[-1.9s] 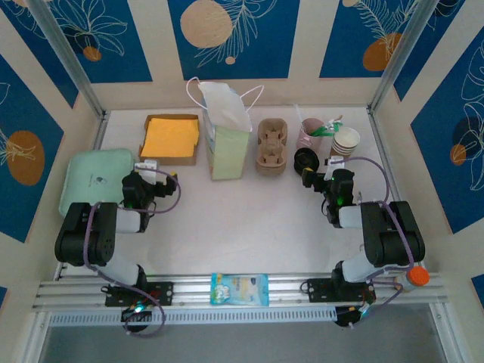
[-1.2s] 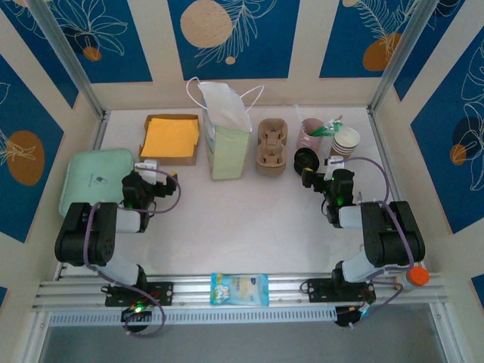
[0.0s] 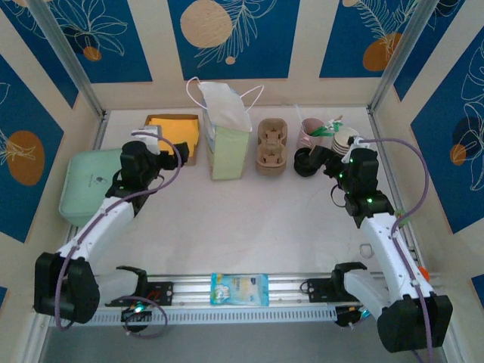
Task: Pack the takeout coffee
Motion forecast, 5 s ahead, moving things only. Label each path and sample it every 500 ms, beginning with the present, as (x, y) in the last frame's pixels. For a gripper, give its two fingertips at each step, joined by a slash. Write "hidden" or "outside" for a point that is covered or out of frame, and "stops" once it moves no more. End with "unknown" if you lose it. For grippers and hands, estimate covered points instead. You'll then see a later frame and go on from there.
robot's left gripper: (157, 143)/(183, 143) (186, 168)/(212, 173) (211, 190)/(234, 196) (218, 190)/(239, 195) (210, 180)/(230, 182) (207, 178)/(226, 179) (202, 175)/(221, 174) (201, 174)/(219, 171) (195, 171)/(212, 167) (191, 170)/(209, 166) (182, 169)/(201, 166)
robot's right gripper: (319, 149)/(344, 159) (338, 137)/(359, 155) (349, 135)/(363, 149) (350, 134)/(362, 146) (351, 136)/(363, 147) (353, 136)/(364, 146) (356, 138)/(365, 146) (355, 139)/(363, 146) (353, 141)/(360, 147) (353, 143)/(358, 146) (352, 144)/(355, 147)

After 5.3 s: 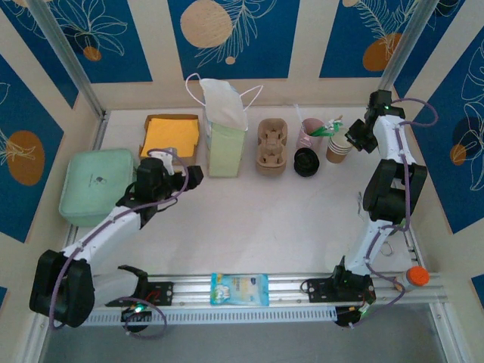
brown paper cup: (341, 141) (343, 141) (344, 125) (339, 119) (307, 148) (276, 178) (251, 202) (254, 204) stops
robot's left gripper: (180, 172)/(199, 169) (179, 173)/(198, 170) (177, 171)/(196, 170) (178, 176)/(197, 175) (179, 179)/(197, 178) (181, 182)/(198, 180) stops
robot's right gripper: (353, 145)/(354, 146) (357, 145)/(358, 145) (365, 133)/(365, 133) (355, 121)/(355, 121) (306, 159)/(306, 159) (269, 191)/(269, 191) (265, 197)/(265, 196) (268, 198)/(269, 198) (268, 199)/(277, 199) (288, 171)/(301, 173) (296, 159)/(308, 160)

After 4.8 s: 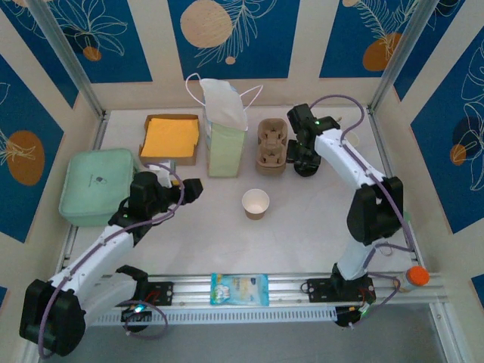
black cup lid: (306, 160) (306, 160) (306, 160) (306, 160) (307, 160) (309, 160) (311, 157) (293, 142) (270, 126) (253, 112) (246, 102)
robot's left gripper: (183, 182)/(201, 181) (181, 182)/(200, 181) (181, 181)/(199, 181) (181, 181)/(199, 181) (180, 181)/(199, 181) (180, 181)/(199, 181) (179, 181)/(198, 181) (178, 181)/(197, 181) (195, 159)/(205, 157) (226, 119)/(220, 116) (233, 109)/(223, 108)
robot's right gripper: (294, 161)/(307, 162) (293, 153)/(305, 154) (294, 154)/(305, 155) (295, 154)/(305, 156) (296, 155)/(304, 156) (299, 156)/(303, 156) (301, 155)/(303, 155) (299, 148)/(300, 148) (270, 124)/(270, 124) (244, 117)/(244, 117) (247, 106)/(247, 106)

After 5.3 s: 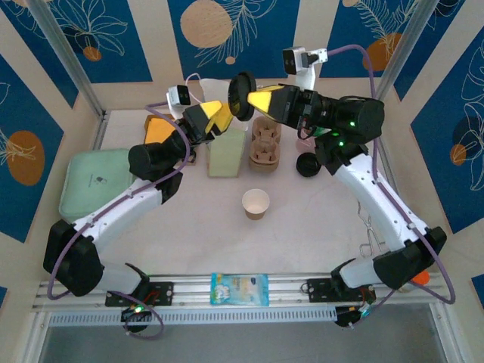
black cup lid: (242, 96) (242, 93) (243, 90) (243, 88) (245, 88) (247, 90) (250, 94) (253, 99) (260, 109) (275, 153) (290, 197)
robot's left gripper: (231, 105)/(220, 104) (234, 104)/(223, 103) (234, 102)/(224, 101) (233, 102)/(225, 101) (233, 100)/(228, 100) (233, 100)/(231, 99) (235, 104)/(235, 104) (238, 106)/(238, 106) (238, 107)/(238, 107) (239, 110)/(239, 110) (219, 150)/(220, 148)
robot's right gripper: (250, 94)/(250, 94) (250, 88)/(250, 88) (251, 84)/(251, 84) (254, 83)/(253, 83) (256, 82)/(256, 82) (259, 89)/(259, 89) (259, 93)/(258, 93) (267, 101)/(265, 102) (274, 104)/(272, 107) (277, 108)/(276, 111) (285, 151)/(295, 157)

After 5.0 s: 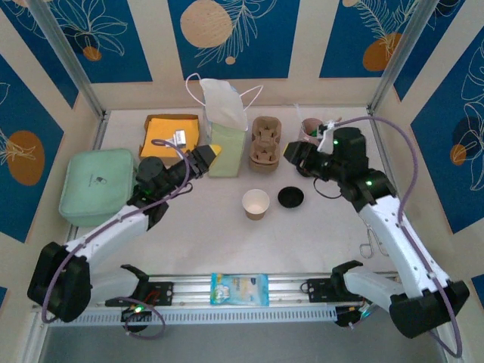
black cup lid: (290, 197) (290, 197) (290, 197) (292, 197) (294, 199) (296, 201) (291, 177) (281, 149) (254, 125) (233, 105) (233, 101)
robot's left gripper: (219, 149)/(220, 147) (211, 168)/(214, 165) (195, 173)/(199, 170) (191, 175)/(195, 172) (189, 176)/(194, 172) (188, 177)/(193, 174) (187, 178)/(192, 175) (194, 156)/(196, 152) (214, 117)/(209, 115) (223, 106)/(214, 105) (223, 104)/(214, 103)
robot's right gripper: (285, 150)/(295, 156) (286, 187)/(300, 190) (279, 201)/(291, 201) (280, 202)/(289, 201) (282, 200)/(286, 199) (283, 200)/(288, 200) (286, 201)/(287, 201) (277, 136)/(277, 136) (253, 118)/(253, 118) (243, 105)/(242, 105) (244, 98)/(243, 98)

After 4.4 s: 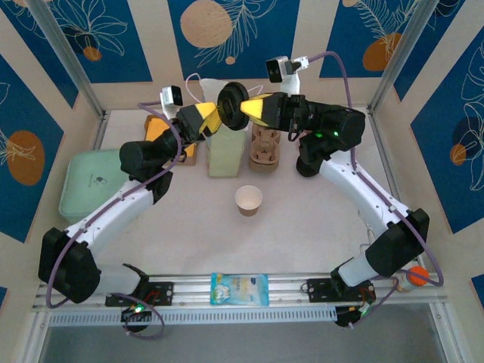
black cup lid: (233, 106) (233, 102) (235, 99) (237, 98) (240, 96) (241, 96) (239, 97) (238, 98) (238, 103) (243, 106) (233, 144)
robot's left gripper: (223, 107)/(215, 105) (222, 104)/(214, 104) (223, 104)/(215, 104) (222, 102)/(218, 102) (224, 101)/(222, 101) (225, 102)/(222, 101) (224, 101)/(223, 101) (221, 102)/(221, 102) (222, 107)/(222, 107) (225, 110)/(225, 110) (230, 116)/(229, 115)
robot's right gripper: (242, 104)/(241, 104) (245, 100)/(244, 100) (246, 95)/(245, 95) (248, 91)/(248, 91) (254, 91)/(254, 91) (253, 91)/(253, 91) (254, 91)/(254, 91) (259, 96)/(256, 99) (255, 105)/(253, 107) (265, 104)/(262, 108) (273, 109)/(271, 114)

